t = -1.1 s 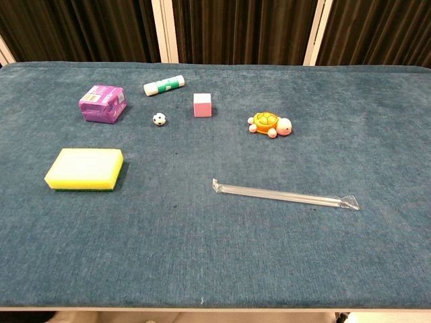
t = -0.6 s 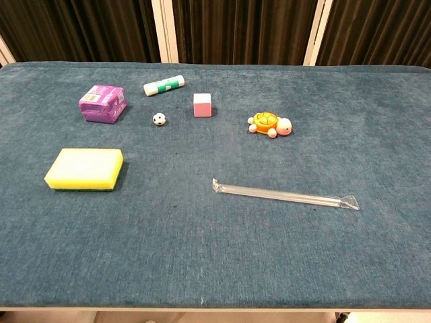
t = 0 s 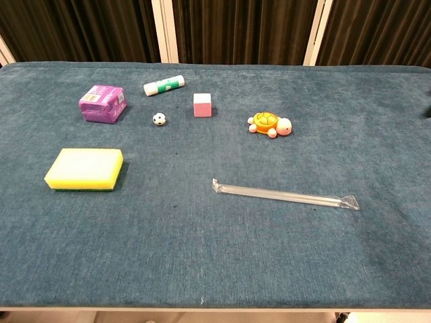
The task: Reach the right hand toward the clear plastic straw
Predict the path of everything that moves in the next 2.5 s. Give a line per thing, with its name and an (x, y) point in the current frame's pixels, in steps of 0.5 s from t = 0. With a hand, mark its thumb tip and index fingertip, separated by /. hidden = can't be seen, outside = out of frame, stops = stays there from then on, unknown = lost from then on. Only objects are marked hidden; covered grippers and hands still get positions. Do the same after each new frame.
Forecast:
clear wrapped plastic straw: (286, 196) (286, 196) (286, 196) (286, 196) (286, 196) (280, 181)
right hand: outside (344, 191)/(316, 150) (315, 206)/(296, 175) (298, 209)/(288, 188) (291, 204)/(288, 191) (289, 184)/(286, 174)

